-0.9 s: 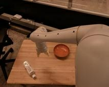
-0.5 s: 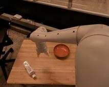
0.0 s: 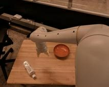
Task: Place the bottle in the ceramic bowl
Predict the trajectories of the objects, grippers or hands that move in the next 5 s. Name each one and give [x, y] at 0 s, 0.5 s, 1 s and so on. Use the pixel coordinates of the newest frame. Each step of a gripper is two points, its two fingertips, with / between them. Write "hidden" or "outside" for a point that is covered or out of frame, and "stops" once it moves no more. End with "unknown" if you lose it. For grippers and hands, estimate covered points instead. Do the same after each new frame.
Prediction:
robot's right gripper: [38, 57]/[49, 56] [38, 57]/[49, 56] [38, 57]/[49, 56] [37, 58]/[48, 56] [28, 66]/[39, 61] [23, 71]/[33, 65] [22, 73]/[32, 66] [23, 74]/[32, 67] [23, 73]/[32, 66] [24, 73]/[33, 66] [25, 73]/[33, 66]

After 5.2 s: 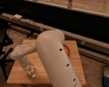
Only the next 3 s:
clear plastic bottle with white cap: [30, 70] [29, 70] [30, 63] [37, 54] [46, 48] [55, 47] [60, 49]
robot's right gripper: [25, 73]/[33, 66] [27, 71]/[30, 68] [28, 63]/[28, 62] [36, 52]/[37, 51] [45, 46]/[46, 46] [55, 46]/[56, 46] [59, 49]/[63, 49]

